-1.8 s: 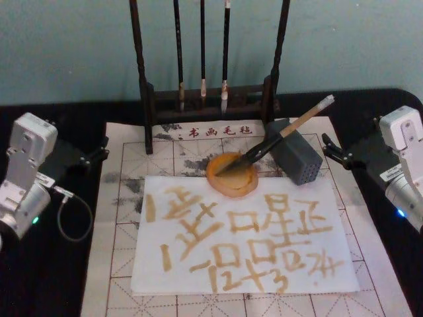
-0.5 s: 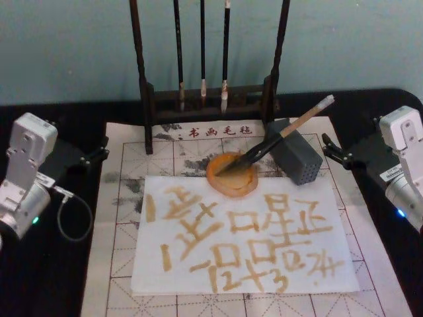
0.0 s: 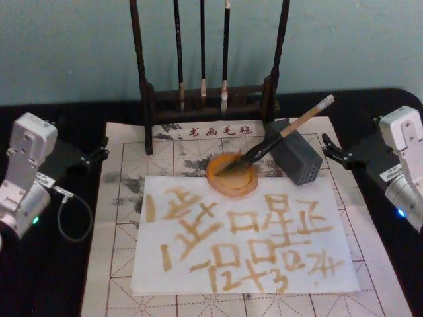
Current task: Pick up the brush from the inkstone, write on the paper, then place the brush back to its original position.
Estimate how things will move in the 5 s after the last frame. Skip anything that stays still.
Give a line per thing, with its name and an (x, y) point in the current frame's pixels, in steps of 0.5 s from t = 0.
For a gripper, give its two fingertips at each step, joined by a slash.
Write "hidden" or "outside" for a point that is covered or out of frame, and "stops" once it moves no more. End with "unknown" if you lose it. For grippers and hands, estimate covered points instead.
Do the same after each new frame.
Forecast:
robot's right gripper: (326, 134)/(364, 113) (326, 135)/(364, 114) (321, 141)/(357, 127) (311, 126)/(341, 128) (304, 116)/(328, 130) (296, 108)/(317, 128) (290, 102)/(310, 123) (285, 100)/(305, 122) stops

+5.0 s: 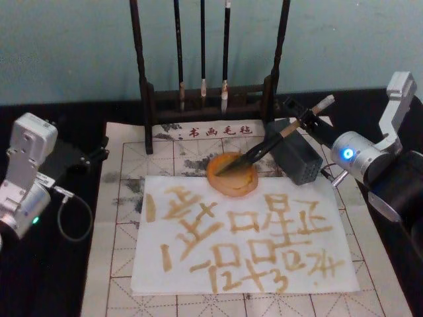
large calligraphy brush with wooden handle: (272, 141) (272, 141) (271, 140) (271, 139) (272, 133) (275, 122) (280, 112) (281, 120) (270, 131) (248, 133) (233, 136)
robot's right gripper: (284, 98)/(304, 120) (286, 101)/(300, 117) (292, 107)/(297, 112) (293, 108)/(296, 112) (292, 101)/(296, 105) (292, 85)/(297, 88) (294, 69)/(300, 70) (288, 81)/(294, 80) (274, 95)/(281, 92) (246, 101)/(253, 96) (224, 106)/(231, 101)

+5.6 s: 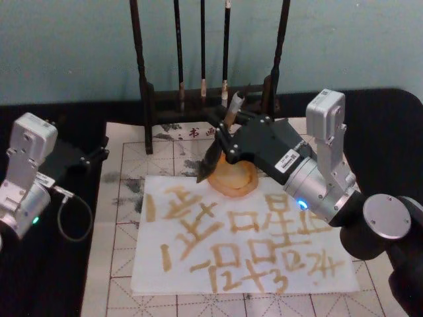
large calligraphy brush with wooden handle: (218, 140) (216, 143) (213, 146) (213, 149) (218, 153) (224, 158) (230, 162) (237, 161) (246, 146) (258, 120) (270, 119)
robot's right gripper: (213, 113)/(219, 107) (209, 116)/(215, 111) (207, 117)/(214, 111) (207, 120)/(214, 114) (211, 126)/(217, 120) (214, 132)/(220, 125) (220, 138)/(226, 131) (228, 142)/(234, 134) (239, 121)/(245, 114) (261, 82)/(268, 78) (291, 71)/(297, 72)

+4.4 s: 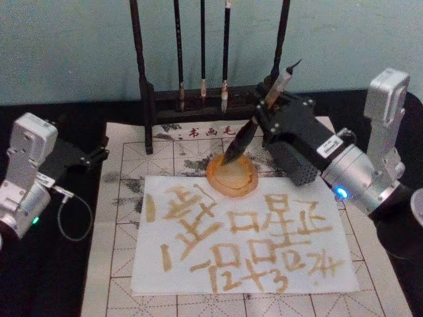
large calligraphy brush with wooden handle: (256, 120) (267, 119) (279, 118) (277, 125) (272, 131) (270, 131) (270, 135) (270, 136) stops
robot's right gripper: (254, 89)/(261, 85) (286, 70)/(292, 70) (299, 79)/(304, 81) (292, 93)/(297, 97) (290, 96)/(294, 100) (289, 98)/(293, 102) (289, 102)/(293, 106) (289, 101)/(294, 106) (283, 96)/(297, 110) (281, 93)/(301, 113) (286, 97)/(307, 117)

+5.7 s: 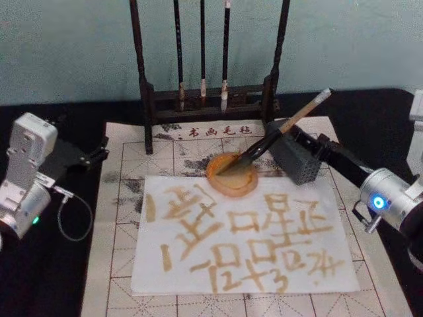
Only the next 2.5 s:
robot's right gripper: (295, 127)/(322, 136) (282, 150)/(318, 137) (278, 164)/(315, 143) stops

